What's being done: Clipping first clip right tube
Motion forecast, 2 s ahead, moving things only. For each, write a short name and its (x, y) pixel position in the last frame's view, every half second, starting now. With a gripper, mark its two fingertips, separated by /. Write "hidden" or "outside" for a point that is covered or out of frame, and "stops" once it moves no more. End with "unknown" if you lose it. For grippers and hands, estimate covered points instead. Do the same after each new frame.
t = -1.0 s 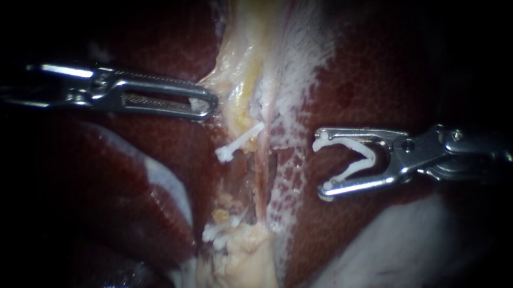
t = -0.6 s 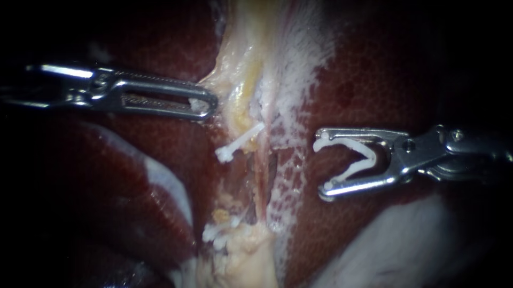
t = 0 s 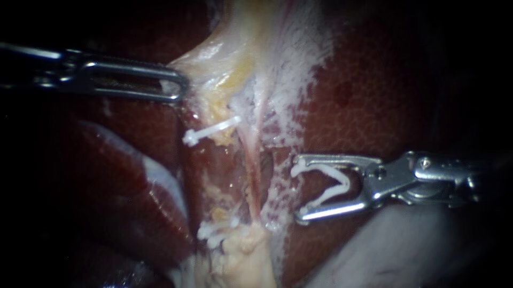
white V-shaped surgical clip: (322, 182) (281, 192) (260, 195) (256, 215) (255, 226)
pale gallbladder tissue: (234, 64) (221, 59) stops
closed white surgical clip: (211, 131) (188, 115) stops
left gripper: (188, 82)/(184, 90) (164, 63)/(161, 74) stops
right gripper: (294, 159)/(297, 218) (259, 169)/(260, 221) (239, 173)/(237, 225) (232, 195)/(236, 244) (228, 212)/(237, 255)

